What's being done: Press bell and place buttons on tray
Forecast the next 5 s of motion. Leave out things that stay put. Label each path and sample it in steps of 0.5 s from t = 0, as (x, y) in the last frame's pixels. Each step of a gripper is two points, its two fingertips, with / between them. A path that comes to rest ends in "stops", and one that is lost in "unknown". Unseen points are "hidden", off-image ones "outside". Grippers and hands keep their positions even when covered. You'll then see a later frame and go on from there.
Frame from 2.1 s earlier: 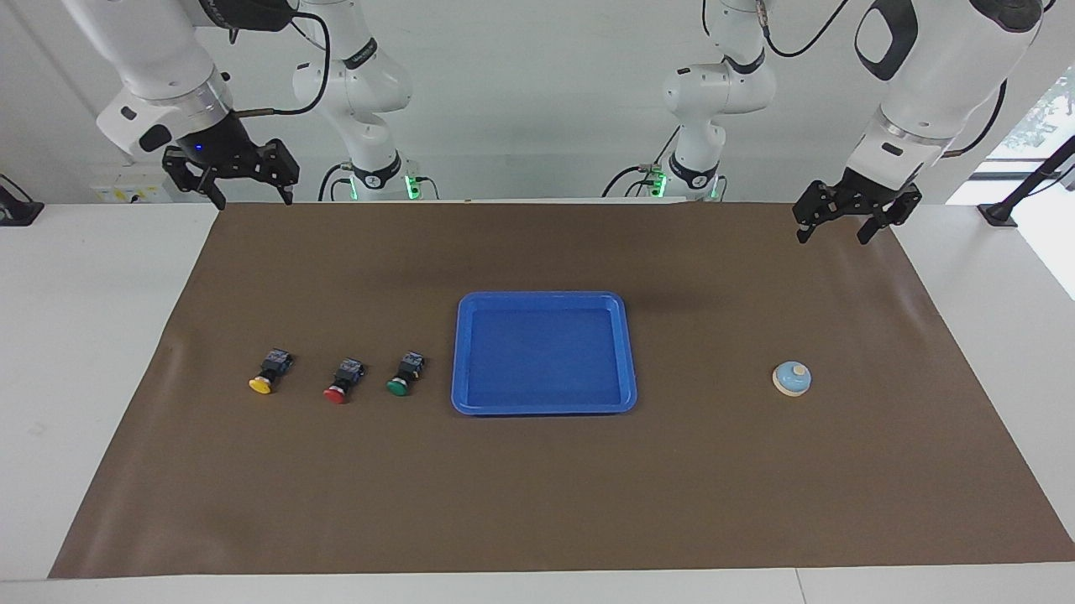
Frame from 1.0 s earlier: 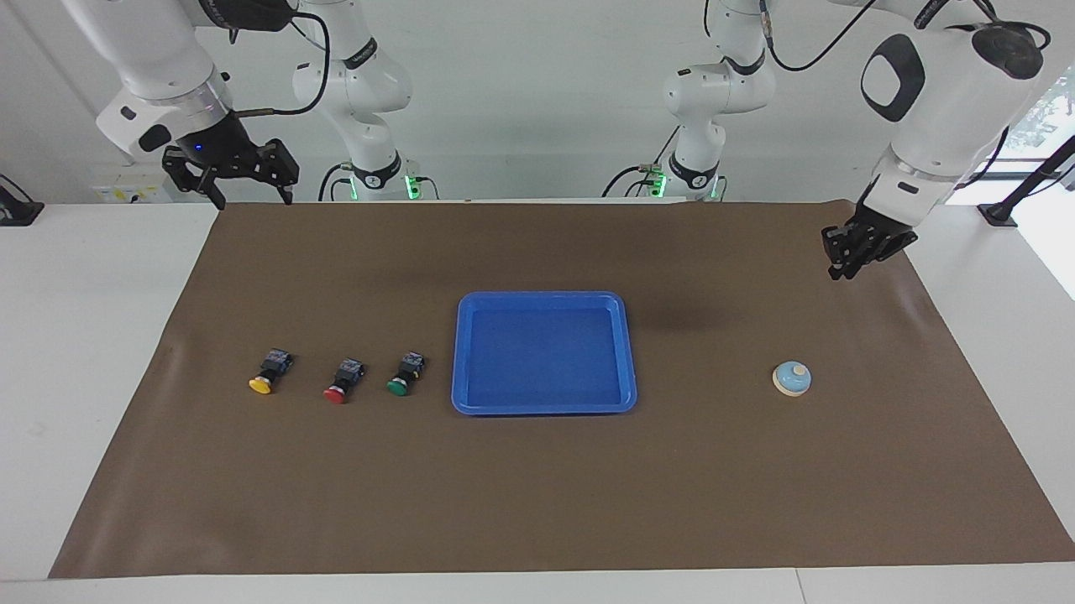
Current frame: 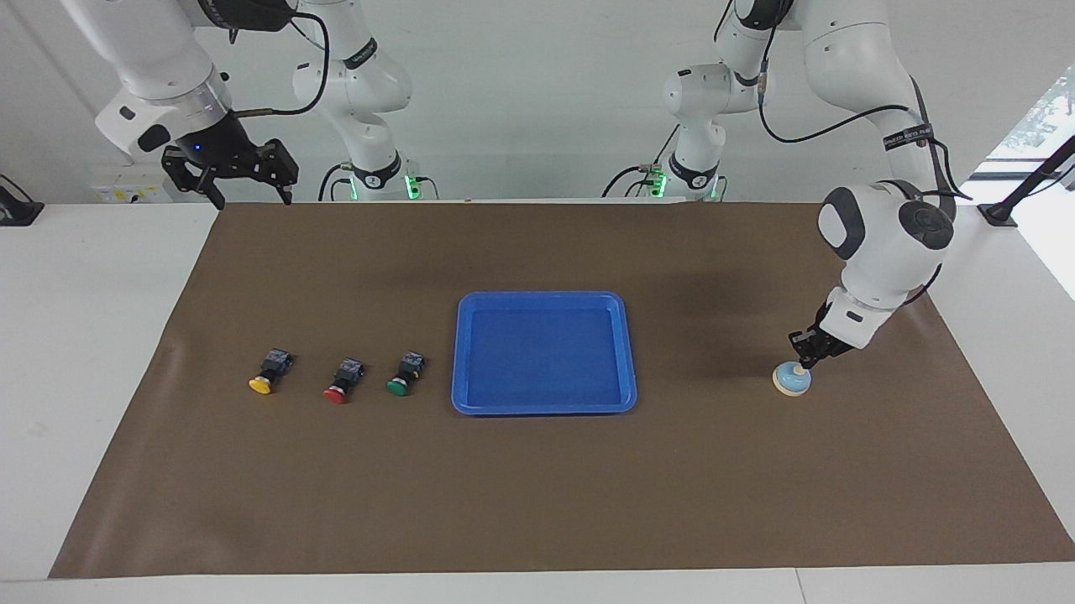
robot's left gripper: (809, 364)/(809, 363) (807, 365)/(807, 365) (809, 370)/(810, 370) (861, 314)/(862, 314) (837, 238)/(879, 234) (824, 234)/(876, 230) (816, 231)/(868, 228) stops
robot's right gripper: (223, 203)/(285, 199) (223, 203)/(285, 199) (223, 203)/(285, 199) (233, 215)/(295, 213) (298, 257)/(354, 259) (361, 329)/(411, 336) (383, 359)/(429, 368) (383, 363)/(427, 374) (386, 365)/(429, 376) (397, 370)/(421, 376) (401, 370)/(420, 375)

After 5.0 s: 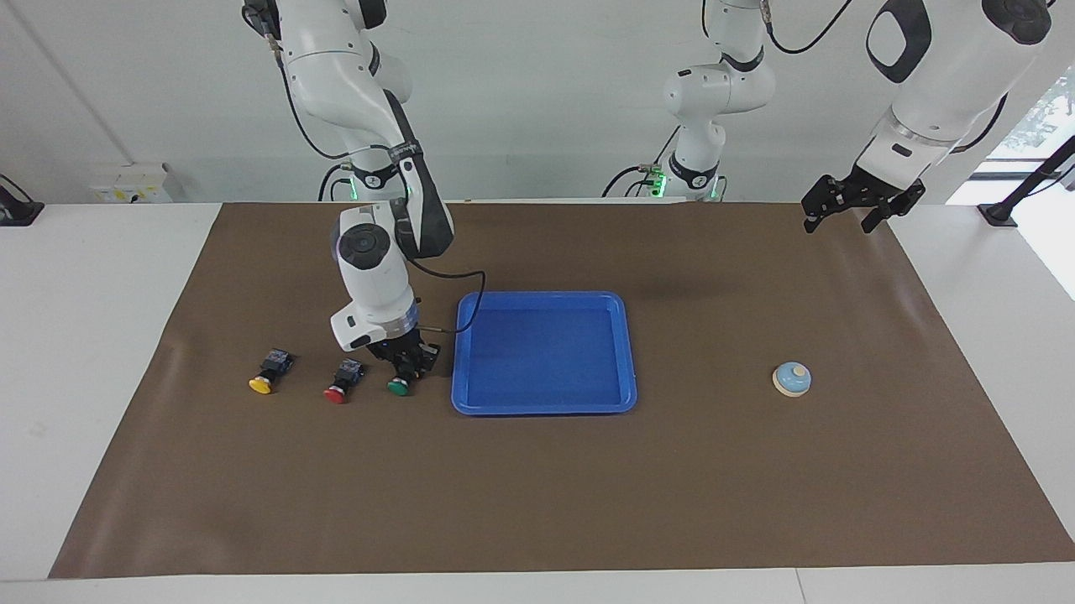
green push button: (405, 372) (461, 348) (501, 341) (503, 351) stops
robot's right gripper: (401, 370)/(420, 374) (455, 343)/(476, 346) (493, 345)/(512, 347) (496, 350)/(515, 351) (487, 349)/(517, 352) (445, 336)/(491, 346) (351, 342)/(396, 355) (322, 356)/(364, 372) (324, 372)/(364, 388) (331, 375)/(364, 388) (339, 379)/(357, 386)

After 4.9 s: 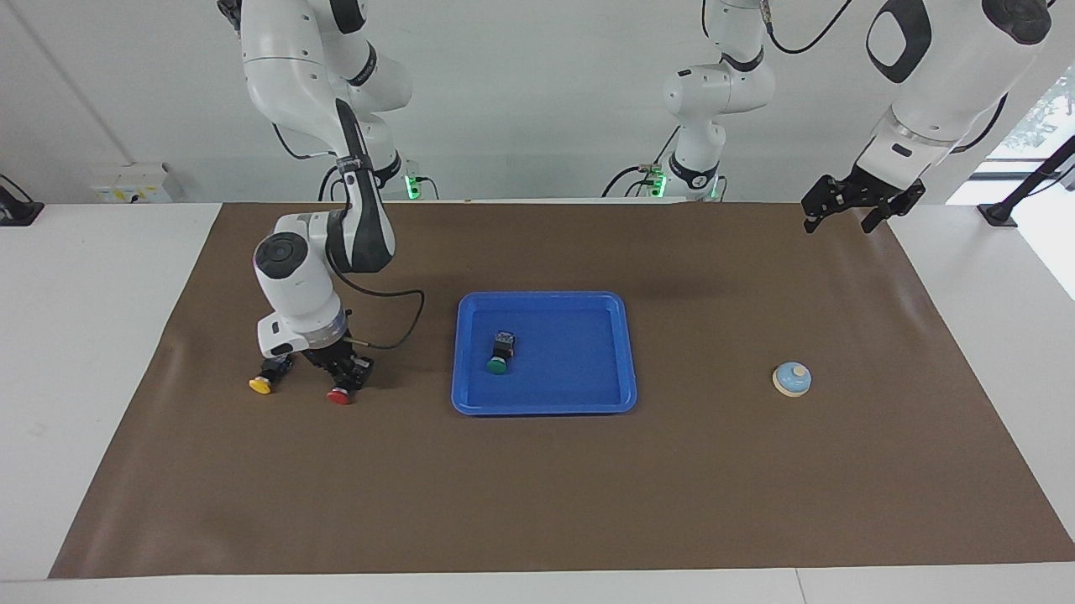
red push button: (346, 383) (357, 376) (447, 345) (509, 337) (542, 346) (537, 354) stops
robot's right gripper: (339, 379)/(357, 386) (347, 374)/(366, 380) (438, 341)/(458, 346) (506, 328)/(527, 332) (535, 348)/(554, 351) (529, 354)/(548, 357) (516, 343)/(558, 354) (442, 323)/(487, 340) (314, 336)/(362, 351) (262, 350)/(304, 365) (255, 359)/(294, 375)

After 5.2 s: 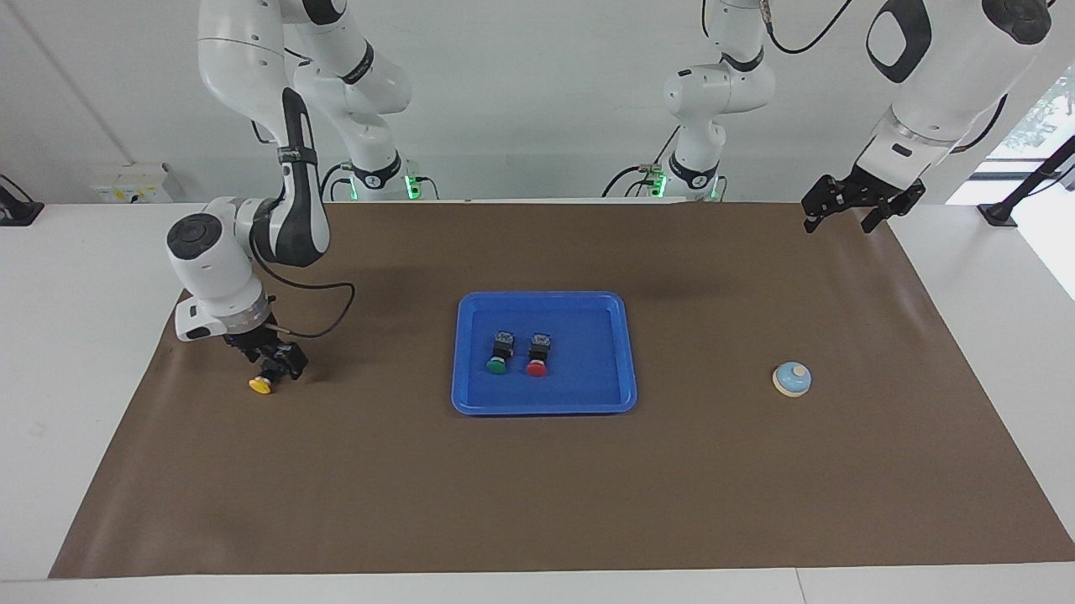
yellow push button: (269, 371) (270, 372) (272, 374) (280, 373) (340, 360) (465, 332) (540, 332) (572, 342) stops
robot's right gripper: (255, 360)/(294, 376) (256, 362)/(294, 378) (268, 369)/(286, 377) (273, 369)/(290, 375) (337, 355)/(356, 361) (458, 326)/(478, 332) (545, 329)/(565, 335) (571, 336)/(590, 340) (564, 342)/(585, 347) (549, 332)/(592, 344) (488, 326)/(533, 344)

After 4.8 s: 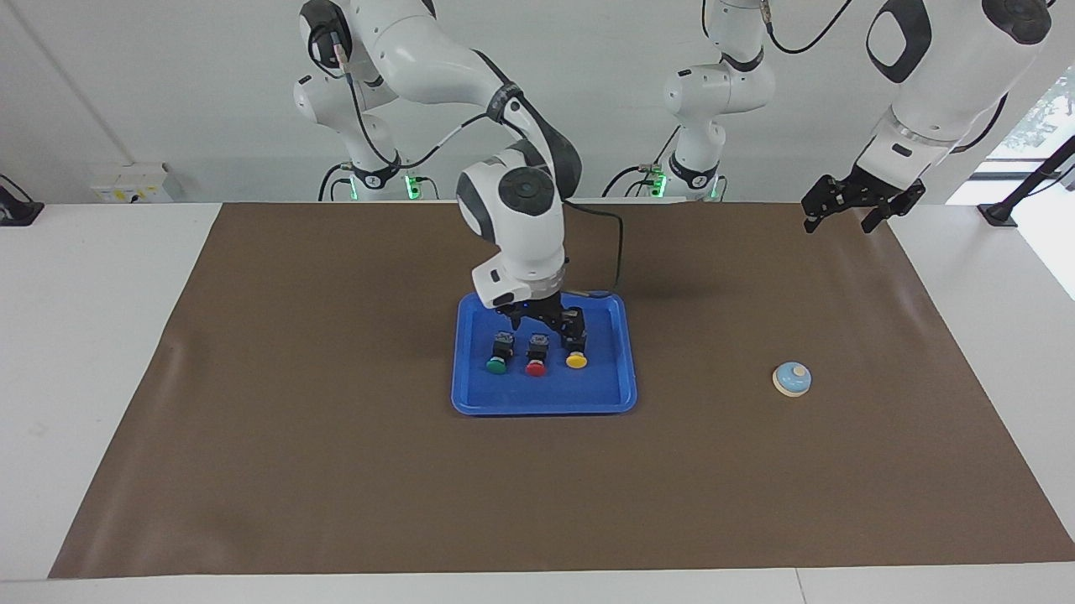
robot's left gripper: (814, 226)/(867, 226) (814, 226)/(867, 226) (814, 226)/(867, 226) (814, 226)/(867, 226) (815, 226)/(868, 226) (814, 226)/(866, 226) (816, 228)/(869, 227) (824, 235)/(864, 235) (836, 258)/(837, 258) (822, 326)/(822, 326) (818, 358)/(818, 358)
robot's right gripper: (520, 328)/(565, 343) (427, 318)/(475, 334) (328, 301)/(384, 307) (227, 250)/(288, 247) (202, 193)/(268, 193) (207, 215)/(271, 215) (206, 215)/(269, 215) (210, 212)/(273, 211) stops

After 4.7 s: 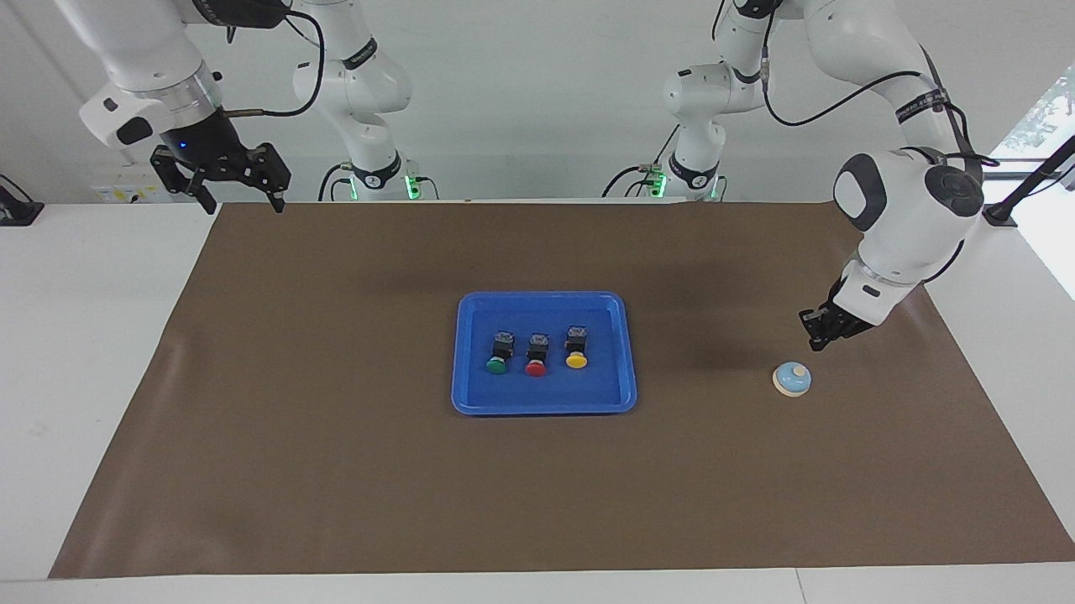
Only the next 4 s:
robot's left gripper: (819, 345)/(819, 345) (819, 363)/(819, 363) (816, 371)/(816, 371) (809, 377)/(809, 377) (813, 375)/(814, 375) (849, 318)/(855, 317) (837, 254)/(884, 250) (827, 222)/(880, 219) (814, 218)/(866, 217)

